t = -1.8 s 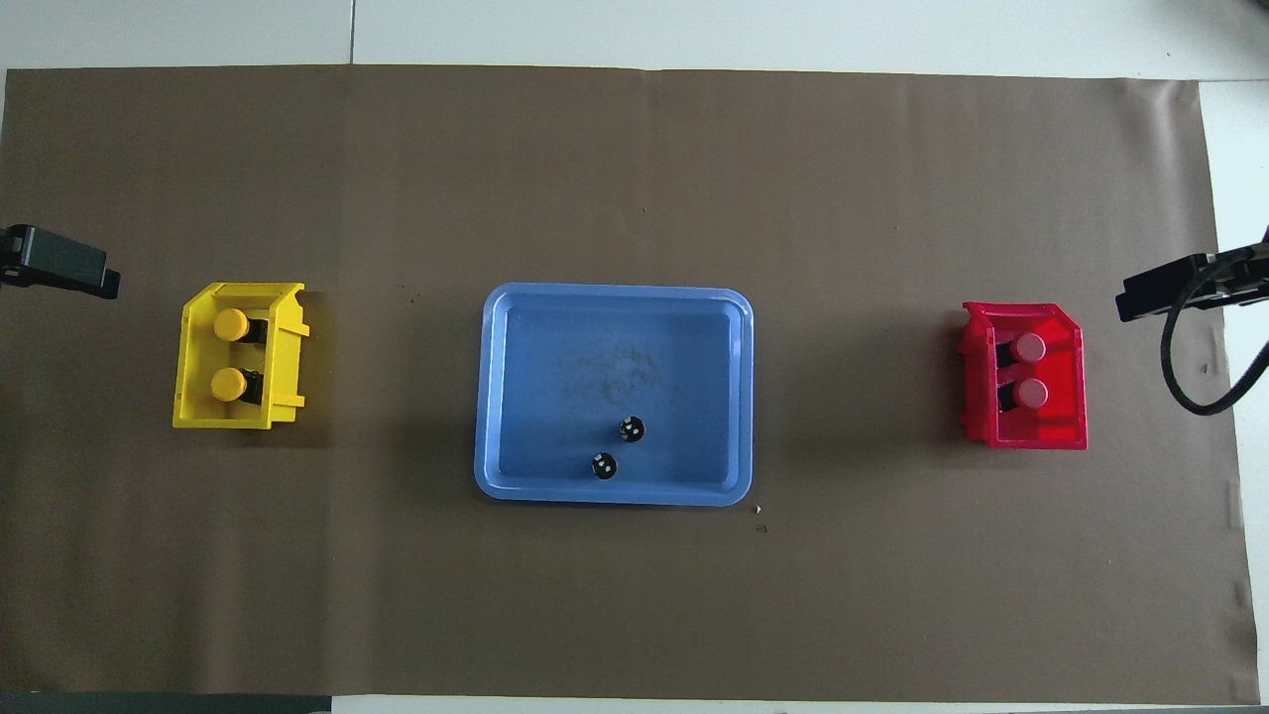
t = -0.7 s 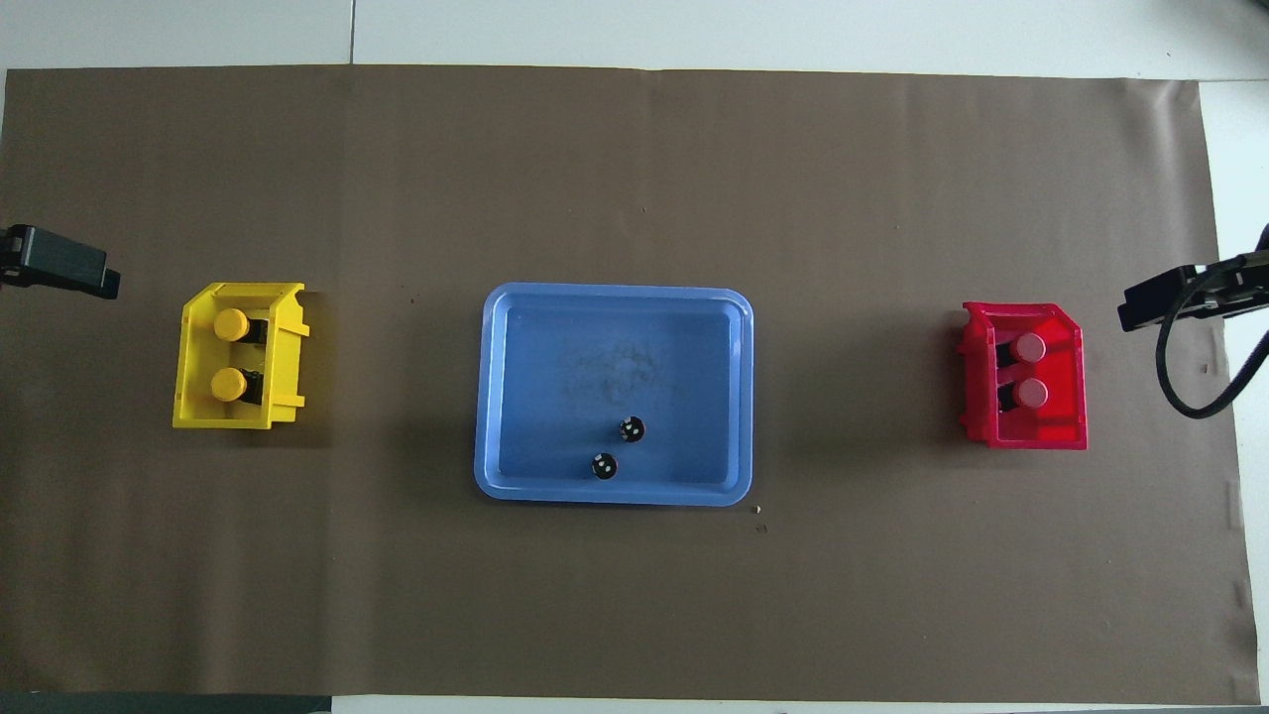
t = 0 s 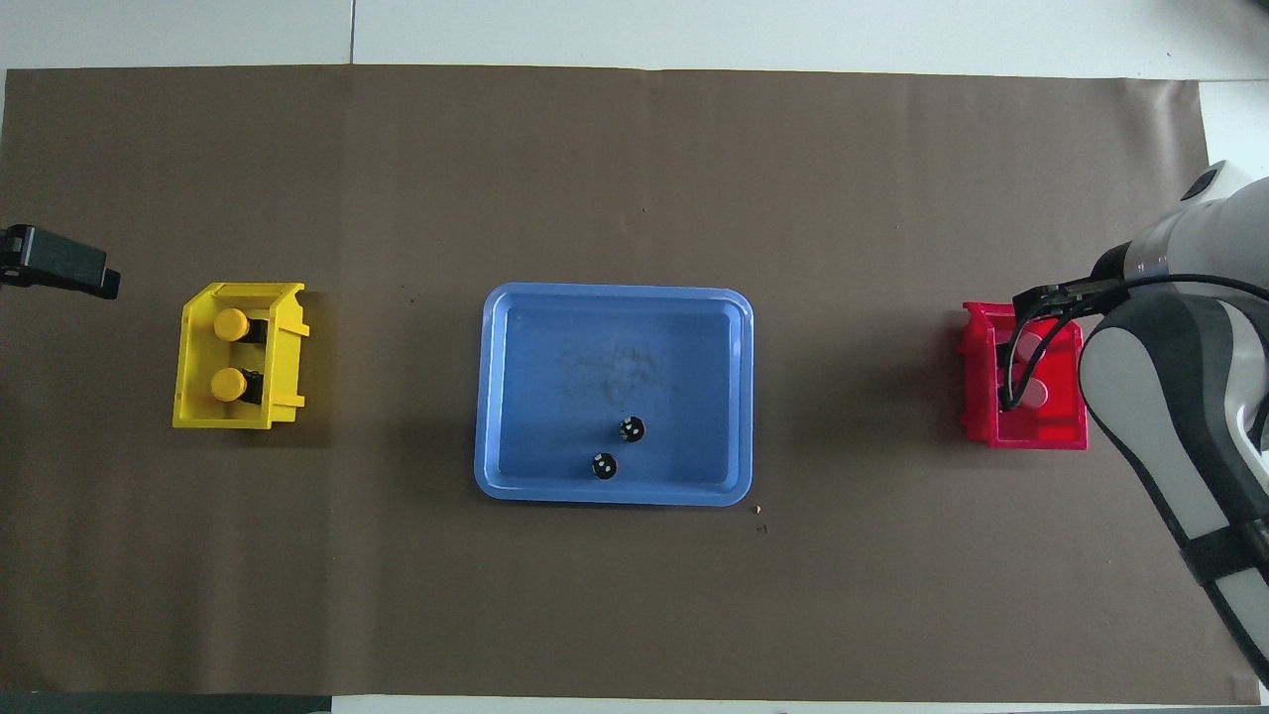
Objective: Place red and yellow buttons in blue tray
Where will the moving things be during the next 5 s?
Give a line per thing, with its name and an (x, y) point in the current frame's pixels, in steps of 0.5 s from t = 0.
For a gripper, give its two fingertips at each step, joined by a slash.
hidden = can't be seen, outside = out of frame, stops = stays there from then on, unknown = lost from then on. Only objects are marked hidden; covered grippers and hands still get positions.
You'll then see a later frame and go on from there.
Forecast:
red push button: (1023, 349) (1023, 349) (1023, 349) (1023, 349) (1023, 349) (1023, 349) (1026, 327) (1029, 301) hidden hidden hidden
yellow push button: (238, 325) (238, 325) (238, 325) (238, 325) (238, 325) (238, 325) (238, 325) (238, 325) (238, 325) (238, 325) (199, 284)
robot's left gripper: (100, 278)/outside (100, 278)/outside (100, 278)/outside (100, 278)/outside (101, 278)/outside (106, 280)/outside (176, 280)/(99, 277) (219, 293)/(159, 293) (243, 311)/(187, 311) (243, 317)/(199, 318) (173, 264)/(136, 266)
robot's right gripper: (1083, 304)/(1023, 311) (1058, 312)/(1005, 318) (1050, 328)/(998, 333) (1053, 331)/(1002, 338) (1053, 340)/(1002, 347) (1037, 346)/(1005, 350) (1077, 324)/(1043, 331) (960, 269)/(919, 275) (680, 335)/(645, 333) (655, 354)/(623, 349) (669, 345)/(615, 338)

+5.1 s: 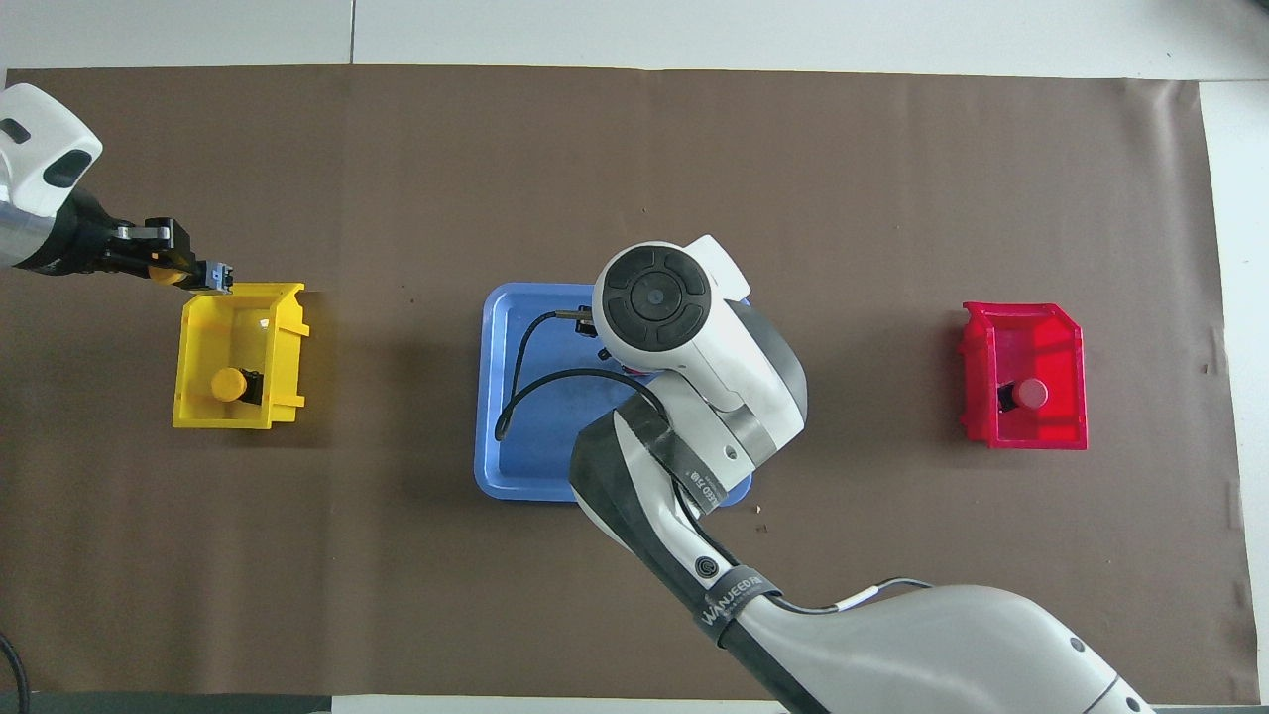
red push button: (1025, 395) hidden (1025, 395) (1025, 395) (1025, 395) (1025, 395) (1025, 395) (1027, 391) (1055, 342) hidden hidden
yellow push button: (188, 272) (455, 334) (587, 352) (589, 357) (571, 365) stops
yellow push button: (236, 385) hidden hidden (236, 385) hidden (236, 385) (236, 385) (236, 385) (236, 385) (218, 363) (332, 333)
robot's left gripper: (182, 257)/(143, 260) (478, 327)/(443, 335) (569, 354)/(537, 363) (583, 348)/(539, 360) (448, 308)/(364, 317) (241, 312)/(156, 308) (217, 354)/(157, 350) (234, 369)/(178, 366) (243, 379)/(192, 376) (213, 359)/(178, 357) (334, 312)/(297, 314)
robot's right gripper: (675, 338)/(616, 329) (940, 333)/(871, 337) (1089, 371)/(1028, 381) (1063, 359)/(1010, 366) (1052, 374)/(1002, 381) (1049, 374)/(1001, 382) (1054, 383)/(1008, 390) (1041, 390)/(1011, 395) (1091, 329)/(1057, 338) (781, 310)/(745, 311) (744, 328)/(712, 328)

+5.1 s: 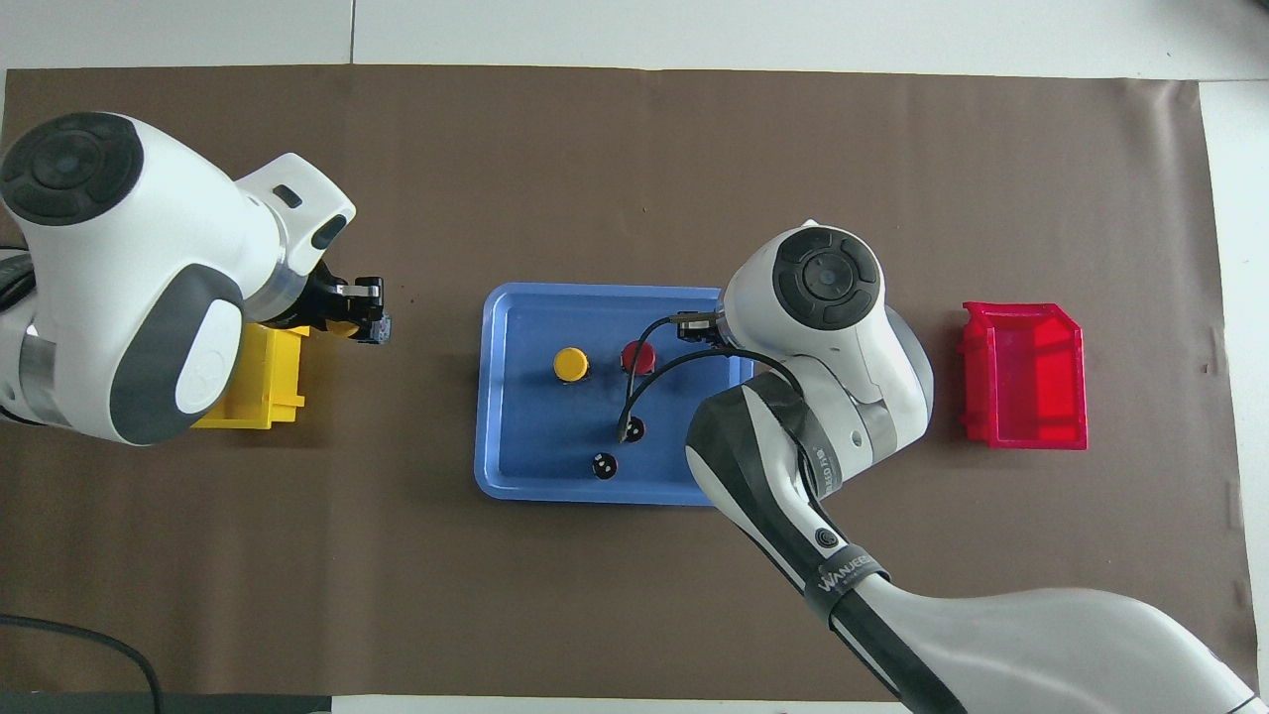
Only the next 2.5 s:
yellow push button: (355, 327) (508, 367) stops
robot's left gripper: (373, 312)/(336, 315) (508, 353)/(475, 357) (516, 365)/(484, 369) (530, 356)/(463, 361) (429, 304)/(340, 308) (232, 273)/(130, 272)
robot's right gripper: (743, 332)/(711, 332) (736, 347)/(694, 347) (891, 292)/(800, 283) (1228, 309)/(1112, 303) (1249, 298)/(1131, 302) (1254, 303)/(1136, 307)

